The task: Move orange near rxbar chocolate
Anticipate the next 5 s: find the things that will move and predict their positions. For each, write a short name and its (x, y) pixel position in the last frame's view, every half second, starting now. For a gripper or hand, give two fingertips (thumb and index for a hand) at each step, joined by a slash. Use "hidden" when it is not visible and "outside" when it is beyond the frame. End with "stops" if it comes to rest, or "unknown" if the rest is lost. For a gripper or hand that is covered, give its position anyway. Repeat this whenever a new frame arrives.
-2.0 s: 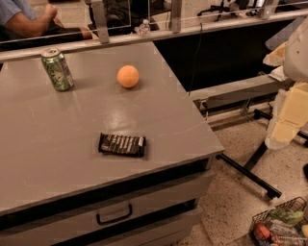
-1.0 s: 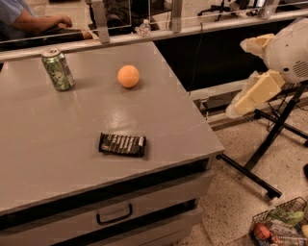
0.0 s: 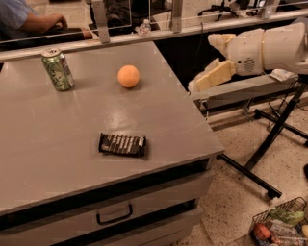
orange: (128, 76) (128, 76) (128, 76) (128, 76) (128, 76) (128, 76) (128, 76) (128, 76) (128, 76) (133, 77) (146, 74)
robot gripper: (191, 89)/(209, 38) (183, 92)/(204, 45) (175, 95)/(198, 51) (164, 97)/(186, 55) (153, 96)/(173, 56) (142, 95)/(161, 57) (133, 93)/(149, 58) (129, 92)/(143, 58) (122, 89)/(130, 65) (127, 86)/(133, 69) (141, 82)/(146, 65)
human hand: (61, 22)/(66, 27) (60, 22)/(66, 27) (60, 22)/(66, 27) (61, 22)/(66, 27) (61, 22)/(66, 27) (61, 22)/(66, 27) (61, 22)/(67, 26) (72, 12)/(77, 16) (73, 7)/(79, 9) (72, 9)/(75, 12) (67, 14)/(69, 20)

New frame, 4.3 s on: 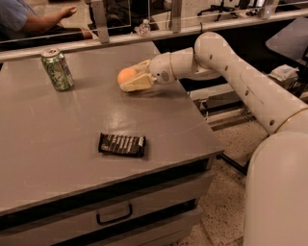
orange: (128, 79) (142, 75) (150, 76) (149, 79) (141, 85) (129, 93) (121, 103) (117, 113) (115, 119) (115, 122) (115, 123)
robot gripper: (123, 87)/(128, 70) (136, 83)/(142, 66) (145, 85)/(150, 67) (144, 88)/(148, 69) (136, 95)/(139, 74) (126, 105)/(126, 81) (119, 116)/(117, 92) (114, 126)/(112, 101) (113, 133)/(110, 107) (114, 138)/(108, 111) (121, 143)/(109, 104)
human hand: (74, 7)/(77, 10) (69, 12)/(71, 18) (65, 17)/(68, 23) (64, 19)/(67, 24) (63, 20)/(67, 25) (63, 20)/(67, 26) (62, 21)/(66, 26) stops

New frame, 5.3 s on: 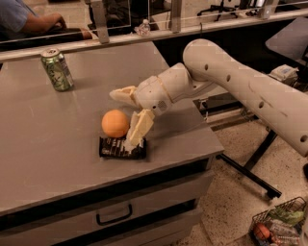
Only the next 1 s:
robot gripper: (128, 148)/(111, 95) (136, 145)/(125, 88) (158, 134)/(155, 74)

